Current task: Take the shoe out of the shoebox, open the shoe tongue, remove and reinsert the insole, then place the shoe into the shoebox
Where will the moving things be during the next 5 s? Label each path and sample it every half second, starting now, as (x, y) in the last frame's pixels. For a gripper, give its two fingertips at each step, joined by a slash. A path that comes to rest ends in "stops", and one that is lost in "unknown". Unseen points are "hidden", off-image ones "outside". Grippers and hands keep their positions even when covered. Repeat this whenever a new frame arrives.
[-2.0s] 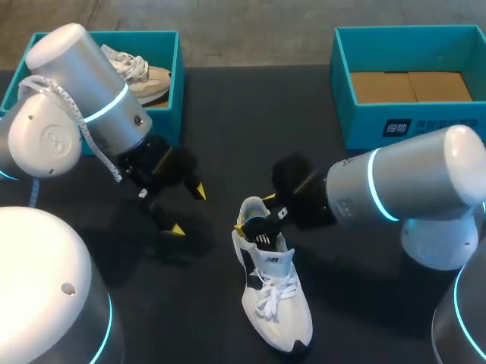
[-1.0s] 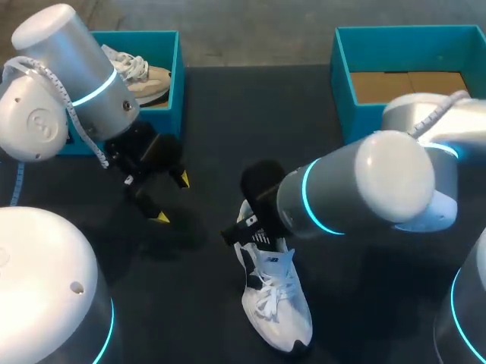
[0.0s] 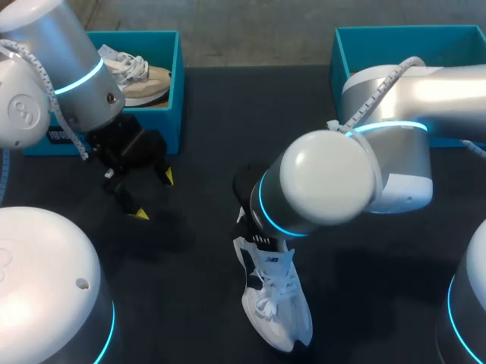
robot's right gripper: (247, 228)/(262, 220) (254, 230)/(266, 223) (255, 229)/(264, 224) (250, 224)/(258, 219) (248, 222)/(255, 218) (247, 222)/(255, 218) (249, 230)/(257, 226) (244, 227)/(253, 223) (247, 220)/(248, 219) (246, 220)/(246, 220) (248, 225)/(248, 225)

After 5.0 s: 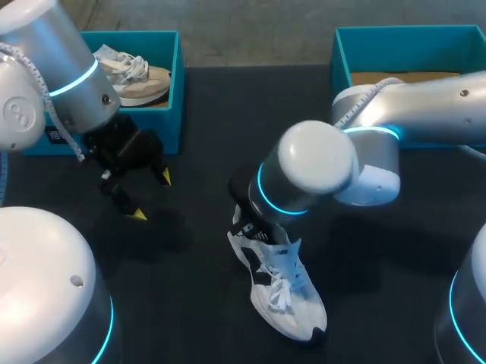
robot's right gripper: (248, 225)/(248, 225) (254, 239)/(254, 239) (250, 236)/(250, 236) (246, 220)/(246, 220) (246, 228)/(246, 228) (254, 239)/(254, 239) (257, 234)/(257, 234) (263, 242)/(263, 242) (262, 247)/(262, 247) (262, 245)/(262, 245) (266, 242)/(266, 242)

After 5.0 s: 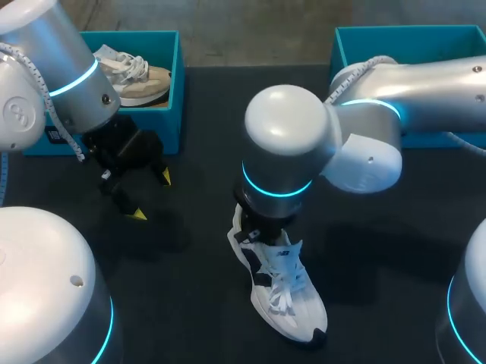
robot's right gripper: (266, 242)/(266, 242) (262, 250)/(276, 241) (251, 257)/(286, 236) (250, 257)/(287, 235) (255, 264)/(293, 242) (262, 271)/(302, 250) (271, 278)/(314, 257) (270, 282)/(302, 265) (278, 265)/(288, 259) (271, 252)/(279, 247) (272, 252)/(280, 247)

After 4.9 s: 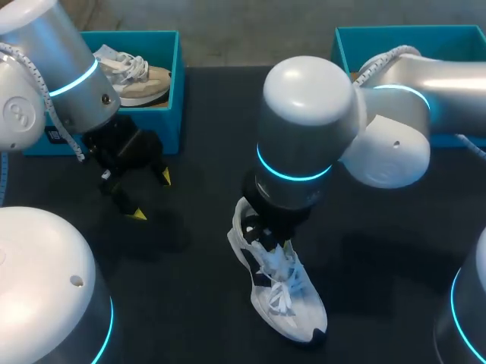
robot's left gripper: (164, 186)/(144, 217) (164, 186)/(144, 217) (164, 186)/(144, 217) (164, 186)/(144, 217) (164, 186)/(144, 217) (164, 186)/(144, 217) (164, 184)/(139, 215) (151, 181)/(118, 207) stops
robot's right gripper: (271, 251)/(278, 246) (271, 259)/(280, 253) (265, 252)/(273, 247) (261, 245)/(269, 240) (250, 230)/(263, 218) (245, 234)/(259, 199) (252, 231)/(253, 193) (247, 222)/(236, 185) (246, 217)/(231, 182) (251, 210)/(235, 178) (257, 218)/(242, 185)

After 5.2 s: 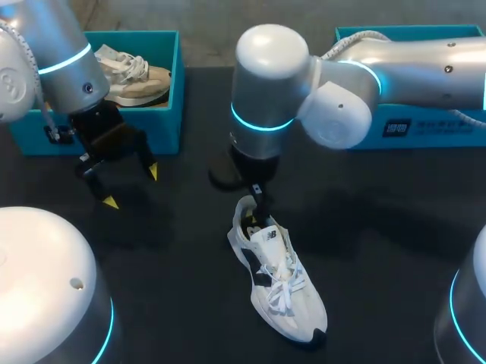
white sneaker with black accents: (277, 274) (277, 273) (277, 271) (286, 254) (318, 212) (339, 184) (350, 158) (401, 93) (435, 57) (450, 63) (466, 69)
robot's right gripper: (257, 219)/(241, 187) (248, 225)/(233, 195) (244, 217)/(240, 209) (256, 199)/(253, 194) (285, 142)/(283, 137) (301, 133)/(298, 128) (313, 98)/(310, 92) (359, 41)/(356, 37) (394, 14)/(391, 10) (432, 11)/(429, 7) (467, 30)/(467, 25)

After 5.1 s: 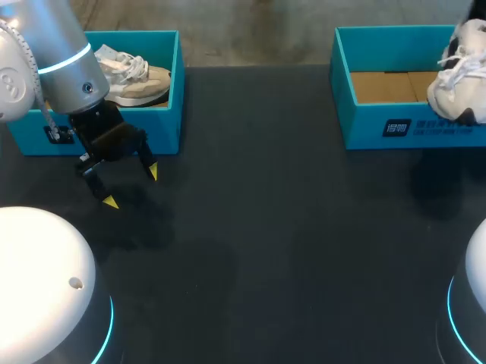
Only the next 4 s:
white sneaker with black accents: (469, 70) (444, 60) (426, 49) (419, 40) (418, 48) (421, 52) (424, 54) (428, 58) (434, 62)
robot's right gripper: (474, 31)/(475, 26) (478, 32)/(482, 28) outside (483, 37)/outside (478, 51)/(484, 50) (481, 49)/outside (481, 50)/outside outside outside

